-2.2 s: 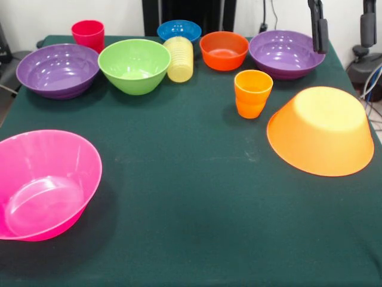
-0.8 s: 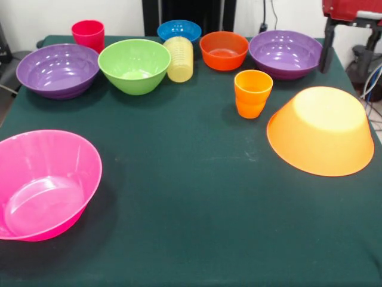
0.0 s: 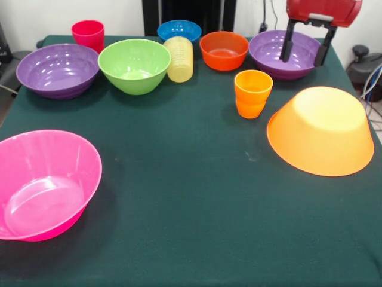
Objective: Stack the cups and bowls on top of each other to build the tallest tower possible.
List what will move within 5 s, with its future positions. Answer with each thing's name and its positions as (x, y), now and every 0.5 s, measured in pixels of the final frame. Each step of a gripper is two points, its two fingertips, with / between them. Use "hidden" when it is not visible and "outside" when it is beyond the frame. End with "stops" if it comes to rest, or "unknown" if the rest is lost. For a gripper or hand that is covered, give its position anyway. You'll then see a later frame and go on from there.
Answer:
gripper: (318, 65)/(293, 61) (319, 60)/(295, 56) (321, 64)/(297, 60) (329, 85)/(302, 80) (342, 96)/(311, 90) (349, 107)/(313, 101) (320, 157)/(283, 151) (283, 182)/(248, 177) (233, 185)/(198, 181) (186, 190)/(148, 185) (119, 188)/(81, 185)

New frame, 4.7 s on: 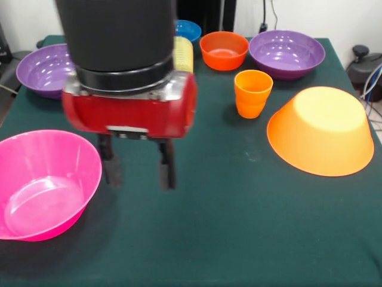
gripper: (161, 188)/(122, 185) (90, 194)/(52, 189) (63, 206)/(28, 200) (102, 194)/(72, 190) (117, 181)/(89, 178) (91, 194)/(61, 189) (98, 192)/(69, 186) (102, 189)/(74, 182) (98, 189)/(71, 181) (95, 189)/(70, 179) (105, 187)/(82, 178)

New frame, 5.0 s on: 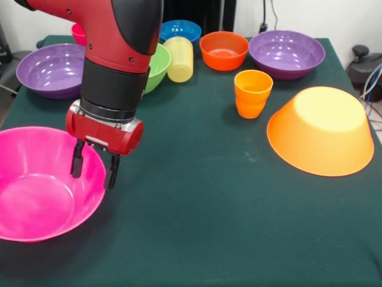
large pink bowl: (39, 184) (48, 187) (49, 185) (46, 182) (42, 180) (44, 175) (37, 180) (30, 186) (25, 184) (23, 183) (22, 184)
gripper: (107, 186)/(84, 177) (113, 178)/(92, 169) (107, 176)/(87, 168) (109, 181)/(89, 172) (110, 177)/(90, 169) (117, 166)/(96, 159) (112, 167)/(90, 160) (103, 178)/(80, 172) (102, 183)/(79, 177) (92, 185)/(86, 184) (81, 190)/(79, 190)

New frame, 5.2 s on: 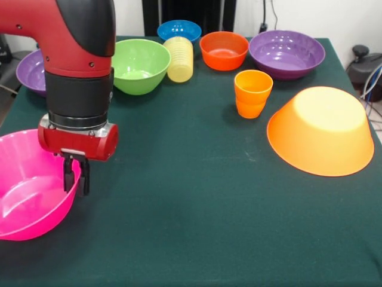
large pink bowl: (22, 184) (25, 182) (99, 150) (193, 151) (298, 123) (363, 78) (380, 51) (381, 23) (381, 17) (380, 51) (376, 121)
gripper: (81, 193)/(78, 192) (82, 181)/(80, 181) (128, 142)/(128, 142) (216, 128)/(216, 128) (310, 90)/(310, 90) (375, 40)/(375, 40) outside outside outside outside (374, 106)/(374, 106)

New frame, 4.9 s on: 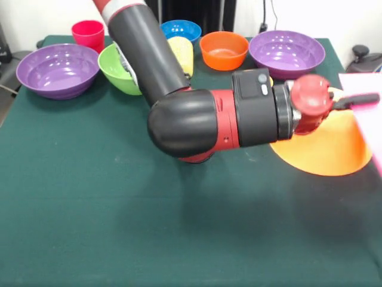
large pink bowl: (377, 118) (370, 130) (363, 125) (366, 127) (365, 124) (364, 127) (368, 127) (373, 129) (362, 147) (342, 157) (332, 148)
large orange bowl: (321, 132) (308, 126) (297, 122) (297, 122) (296, 121) stops
orange cup: (252, 93) (252, 93) (241, 90) (240, 90) stops
gripper: outside (364, 114)/(364, 114) (356, 128)/(356, 128) (361, 132)/(361, 132) (360, 120)/(360, 120) (357, 121)/(357, 121) (366, 114)/(366, 114) (375, 109)/(375, 109) (363, 126)/(363, 126) (338, 144)/(338, 144) (323, 130)/(323, 130)

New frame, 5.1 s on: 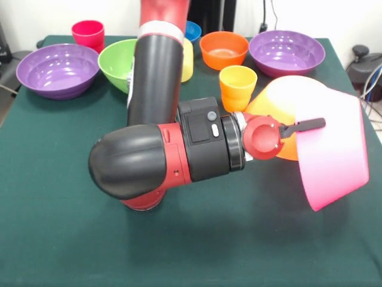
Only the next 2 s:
large pink bowl: (330, 145) (331, 145) (330, 162) (315, 175) (298, 178)
gripper: (322, 127)/(322, 127) (324, 122)/(324, 122) (327, 160)/(327, 160) (315, 178)/(315, 178) (290, 172)/(290, 172)

